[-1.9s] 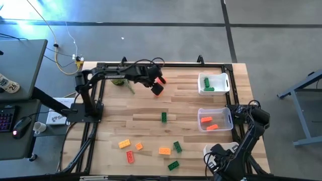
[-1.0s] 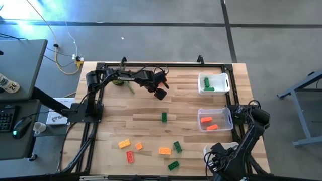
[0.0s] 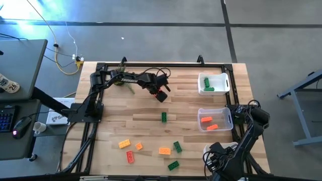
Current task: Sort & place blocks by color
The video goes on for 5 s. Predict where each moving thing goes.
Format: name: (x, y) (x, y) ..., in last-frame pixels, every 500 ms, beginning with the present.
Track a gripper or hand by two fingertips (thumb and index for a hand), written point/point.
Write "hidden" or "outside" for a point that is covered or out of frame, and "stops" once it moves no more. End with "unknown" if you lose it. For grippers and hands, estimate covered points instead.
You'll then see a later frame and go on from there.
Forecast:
red block: (158, 94) (160, 99) (160, 103) (158, 104) (156, 104) (159, 105) (162, 107) (165, 106) (167, 106) (181, 109) hidden
robot's left gripper: (155, 92)/(159, 97) (157, 99)/(158, 101) (158, 106)/(159, 108) (155, 103)/(156, 106) (154, 105)/(153, 107) (154, 110)/(153, 112) (160, 110)/(158, 111) (164, 108)/(162, 109) (165, 107)/(164, 108) (169, 102)/(167, 104) (170, 99)/(168, 102)
robot's right gripper: (218, 155)/(225, 151) (212, 151)/(219, 147) (200, 143)/(208, 139) (187, 133)/(195, 130) (183, 119)/(191, 115) (175, 108)/(179, 100) (166, 109)/(165, 100) (166, 109)/(165, 102) (167, 107)/(166, 104) (183, 110)/(183, 107) (204, 118)/(204, 116)

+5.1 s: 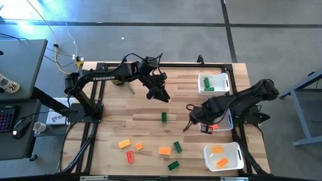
robot's left gripper: (170, 99)/(168, 102) (170, 94)/(170, 98) (153, 96)/(155, 101) (146, 99)/(147, 105) (136, 95)/(138, 102) (132, 90)/(133, 97) (129, 86)/(130, 92) (128, 82)/(129, 89) stops
robot's right gripper: (206, 119)/(207, 117) (219, 119)/(220, 117) (217, 120)/(220, 117) (207, 121)/(210, 119) (187, 118)/(191, 116) (170, 119)/(174, 117) (160, 122)/(163, 120) (164, 132)/(169, 128) (170, 142)/(176, 138) (173, 145)/(179, 142) (174, 146)/(180, 143)

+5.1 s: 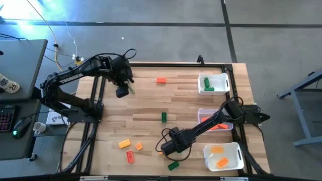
robot's left gripper: (127, 81)/(129, 88) (127, 81)/(129, 88) (127, 81)/(129, 88) (128, 81)/(130, 87) (126, 83)/(128, 88) (125, 87)/(128, 93) (125, 88)/(128, 94) (125, 93)/(129, 98) (125, 97)/(129, 104) (124, 106)/(128, 114) (122, 122)/(126, 130)
robot's right gripper: (174, 147)/(181, 144) (177, 149)/(181, 147) (177, 138)/(180, 137) (184, 110)/(187, 108) (193, 87)/(196, 85) (199, 79)/(202, 76) (211, 82)/(213, 80) (214, 84)/(217, 81) (213, 83)/(217, 79) (208, 81)/(213, 77) (202, 74)/(206, 69)

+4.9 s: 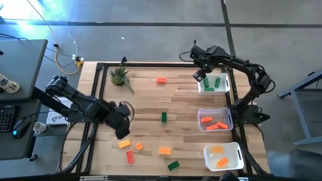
yellow block: (124, 144) hidden hidden hidden (124, 144) (124, 144) hidden (137, 131) (145, 124) (150, 117) (153, 108)
robot's left gripper: (122, 119)/(126, 127) (123, 136)/(126, 144) (121, 140)/(125, 148) (122, 140)/(124, 148) (121, 142)/(123, 150) (122, 139)/(124, 145) (126, 139)/(127, 143) (137, 129)/(137, 132) (144, 127)/(143, 130) (150, 119)/(149, 121) (153, 110)/(151, 111)
robot's right gripper: (203, 76)/(207, 71) (200, 69)/(204, 64) (199, 71)/(203, 66) (197, 72)/(201, 67) (197, 72)/(201, 67) (196, 74)/(200, 68) (191, 80)/(194, 75) (184, 86)/(186, 81) (173, 96)/(172, 90) (162, 107)/(159, 99) (158, 109)/(155, 101)

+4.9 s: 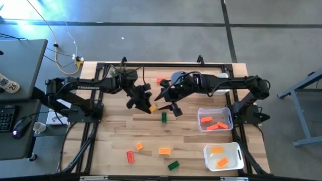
yellow block: (152, 109) (153, 105) (154, 106) hidden hidden hidden hidden hidden hidden (211, 159) (211, 159)
robot's left gripper: (153, 112)/(151, 113) (154, 108)/(152, 109) (155, 107)/(153, 109) (158, 103)/(155, 106) (158, 100)/(155, 103) (156, 97)/(154, 101) (156, 95)/(155, 100) (156, 95)/(154, 100) (156, 95)/(155, 100) (149, 93)/(149, 99) (146, 88)/(147, 94)
robot's right gripper: (158, 109)/(155, 101) (155, 108)/(152, 99) (154, 106)/(152, 103) (154, 105)/(154, 103) (167, 113)/(167, 111) (195, 132)/(196, 129) (209, 143)/(211, 141) (219, 154)/(222, 152) (218, 156)/(224, 154) (202, 139)/(209, 136) (190, 119)/(196, 115)

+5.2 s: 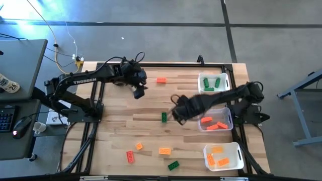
hand on the right: outside outside outside (182, 177)/(184, 169) (179, 178)/(181, 170) (177, 178)/(177, 171) (174, 179)/(174, 171) (175, 179)/(175, 172) (176, 180)/(177, 173) outside outside
robot's left gripper: (146, 82)/(147, 88) (143, 75)/(145, 81) (138, 69)/(142, 74) (134, 65)/(139, 69) (134, 64)/(139, 68) (134, 64)/(139, 68) (134, 64)/(139, 68) (134, 64)/(138, 68) (134, 65)/(139, 69) (133, 67)/(137, 71) (129, 70)/(134, 75)
robot's right gripper: (185, 112)/(190, 107) (172, 93)/(176, 88) (165, 69)/(168, 64) (160, 51)/(163, 46) (157, 57)/(160, 52) (158, 68)/(160, 63) (160, 80)/(161, 75) (162, 84)/(163, 79) (164, 81)/(165, 78) (166, 82)/(168, 79) (167, 89)/(169, 86)

